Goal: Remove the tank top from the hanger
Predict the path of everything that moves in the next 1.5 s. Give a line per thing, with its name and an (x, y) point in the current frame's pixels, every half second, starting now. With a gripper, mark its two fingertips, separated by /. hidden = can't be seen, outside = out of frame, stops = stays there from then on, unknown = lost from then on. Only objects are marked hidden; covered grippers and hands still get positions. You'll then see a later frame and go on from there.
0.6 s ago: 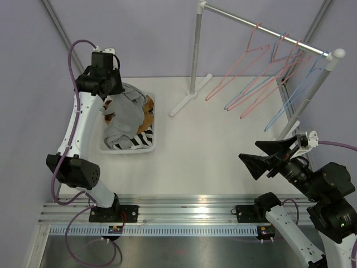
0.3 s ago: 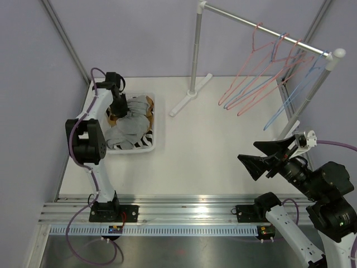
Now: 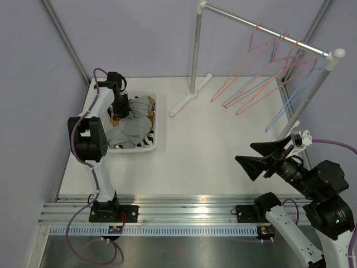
robot's left gripper: (128, 119)/(128, 119) (108, 105)/(128, 100) (77, 130)/(102, 124) (79, 155)/(104, 151)
robot's right gripper: (237, 155)/(251, 143) (240, 147)/(257, 141) (248, 136)/(270, 135) (257, 140)/(280, 141)

